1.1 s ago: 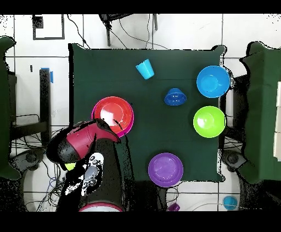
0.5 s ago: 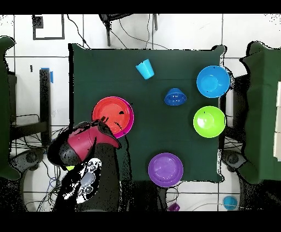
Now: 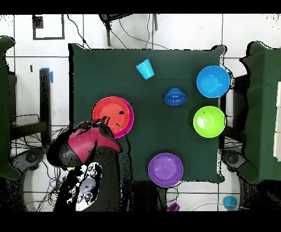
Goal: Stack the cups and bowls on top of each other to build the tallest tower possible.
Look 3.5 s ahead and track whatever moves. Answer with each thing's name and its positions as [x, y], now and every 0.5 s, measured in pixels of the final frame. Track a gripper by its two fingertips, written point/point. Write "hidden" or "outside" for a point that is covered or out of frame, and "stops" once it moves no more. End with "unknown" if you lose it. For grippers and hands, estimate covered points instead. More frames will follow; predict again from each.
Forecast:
gripper: [96, 120]/[104, 117] [98, 116]/[108, 115] [115, 125]/[125, 125] [126, 136]/[136, 137] [139, 149]/[149, 150] [146, 160]/[156, 161] [144, 166]/[153, 167] [135, 174]/[144, 174]

